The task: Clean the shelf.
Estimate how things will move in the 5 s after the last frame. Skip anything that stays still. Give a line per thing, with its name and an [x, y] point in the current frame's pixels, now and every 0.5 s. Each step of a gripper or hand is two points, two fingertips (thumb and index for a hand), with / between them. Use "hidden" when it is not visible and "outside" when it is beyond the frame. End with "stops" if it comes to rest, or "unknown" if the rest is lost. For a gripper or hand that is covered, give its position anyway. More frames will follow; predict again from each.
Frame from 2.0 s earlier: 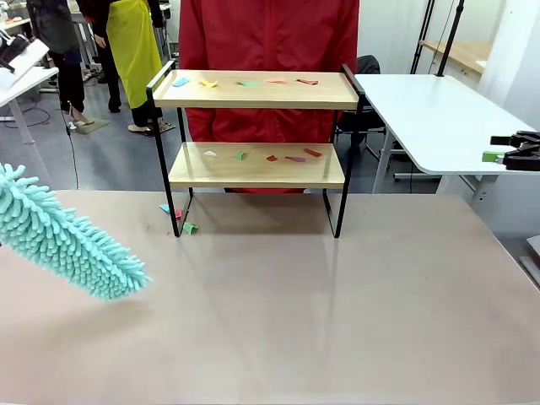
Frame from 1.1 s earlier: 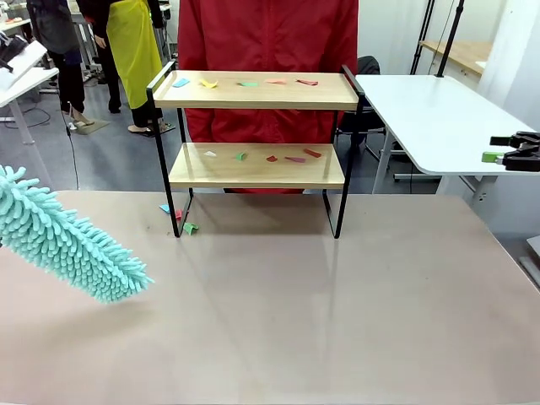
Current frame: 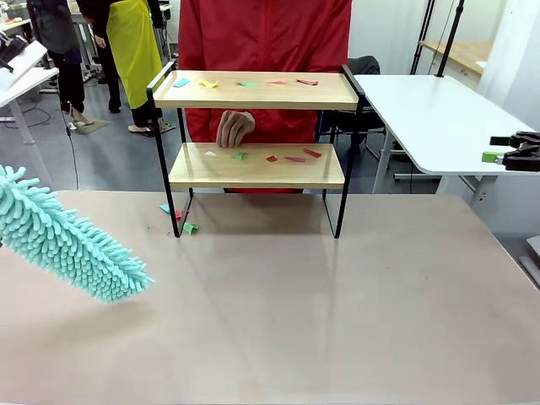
turquoise microfiber duster: [52, 236] [52, 236] [53, 236] [65, 235] [135, 225] [224, 203] [238, 194] [252, 186] [261, 169] [272, 154] [289, 145]
robot's left gripper: outside outside outside outside [4, 184]/[8, 178] [117, 209]/[117, 203] [160, 210]/[159, 205] [163, 207]/[161, 202] [183, 190]/[177, 186] [223, 184]/[217, 181] [265, 168]/[258, 166]

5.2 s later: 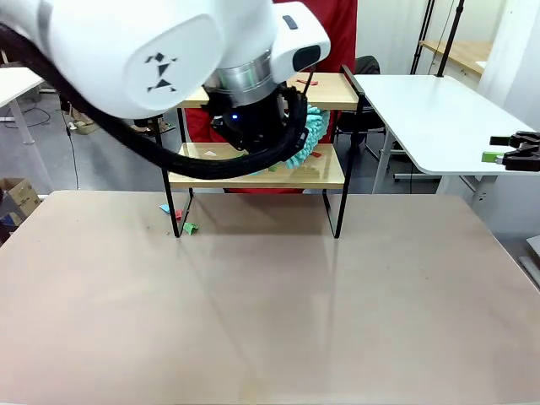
turquoise microfiber duster: [295, 142] [307, 140] [314, 140] [317, 143] [321, 149] [323, 157] [312, 160] [291, 162] [249, 164] [214, 165] [187, 163]
robot's left gripper: [276, 165]/[268, 163] [302, 164]/[295, 162] [326, 169]/[319, 168] [327, 166]/[320, 166] [334, 182]/[327, 182] [338, 196]/[331, 195] [332, 197]/[326, 196] [301, 200]/[295, 199] [252, 209]/[245, 208] [211, 210]/[205, 210] [172, 211]/[166, 210]

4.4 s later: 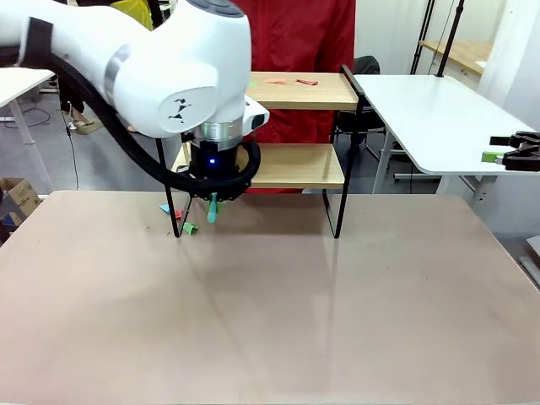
turquoise microfiber duster: [219, 165] [193, 163] [172, 161] [178, 160] [194, 157] [212, 153] [230, 150] [249, 158] [234, 188] [152, 216] [69, 253]
robot's left gripper: [218, 210]/[212, 210] [182, 211]/[175, 210] [161, 208]/[154, 206] [166, 208]/[159, 207] [176, 190]/[169, 188] [175, 180]/[169, 179] [170, 187]/[166, 184] [173, 193]/[171, 189] [132, 204]/[132, 200] outside outside

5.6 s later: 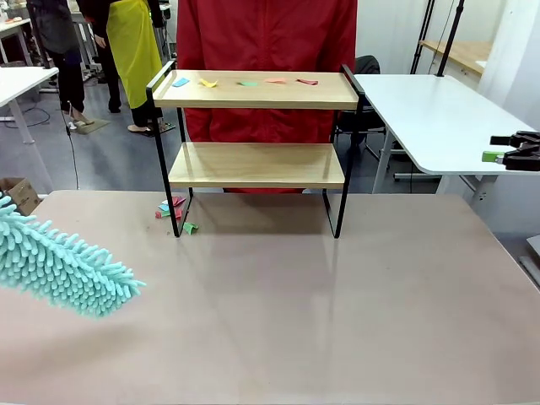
turquoise microfiber duster: [49, 261] [50, 261] [50, 261] [50, 261] [50, 261] [50, 261] [50, 261] [50, 261] [57, 251] [154, 177] [245, 87]
hand on the left: outside outside [267, 71]/[261, 75] [299, 58]/[300, 65] [303, 65]/[308, 73] [303, 65]/[308, 73] [302, 65]/[307, 73] [302, 65]/[307, 73] [302, 65]/[307, 73] [301, 53]/[307, 57] outside
robot's left gripper: outside outside outside outside outside outside outside outside outside [17, 166]/[20, 160] [119, 124]/[118, 118]

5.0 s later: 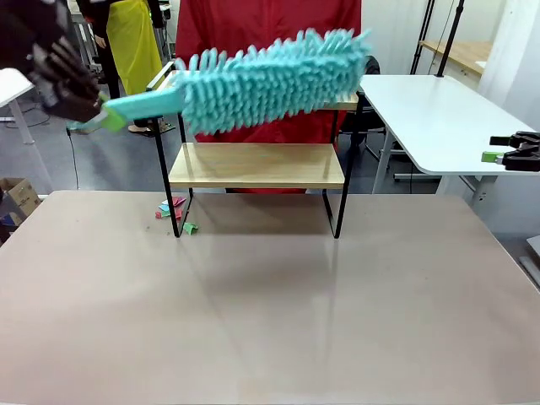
turquoise microfiber duster: [245, 87] [249, 48] [252, 9] [278, 5] [305, 9] [320, 21] [335, 39] [340, 53] [342, 68] [340, 73] [333, 75]
robot's left gripper: [119, 124]/[118, 118] [169, 79]/[165, 74] [211, 31]/[205, 28] [222, 15]/[216, 12] [280, 35]/[272, 32] [316, 54]/[308, 52] [346, 63]/[337, 64] [363, 81]/[354, 82] [365, 96]/[357, 97] [362, 105]/[353, 105] [356, 105]/[347, 106]

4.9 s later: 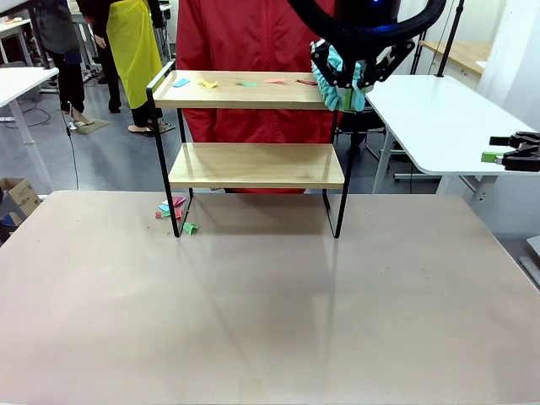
turquoise microfiber duster: [338, 76] [309, 73] [272, 73] [230, 83] [174, 82] [155, 79] [159, 75] [167, 67] [179, 55] [191, 43] [211, 39]
blue paper scrap: [181, 83] [181, 83] [181, 83] [181, 83] hidden [210, 222] [218, 224] [223, 224] stops
yellow paper scrap: [208, 84] [208, 84] [208, 84] [200, 84] hidden [113, 216] [111, 216] stops
light green paper strip: [247, 84] [246, 84] [240, 84] [205, 79] hidden [130, 225] stops
orange paper scrap: [276, 81] [271, 81] [245, 81] [211, 83] hidden [129, 218] stops
folded red paper strip: [308, 82] [284, 80] [251, 77] hidden hidden [152, 205] [156, 208] stops
robot's left gripper: [360, 105]/[351, 106] [331, 101]/[323, 102] [290, 102]/[281, 103] [235, 114]/[227, 114] [168, 118]/[159, 117] [144, 114]/[135, 113] [151, 118]/[141, 116] [137, 85]/[127, 84] [99, 75]/[91, 74] [100, 74]/[95, 74] [116, 80]/[114, 75]

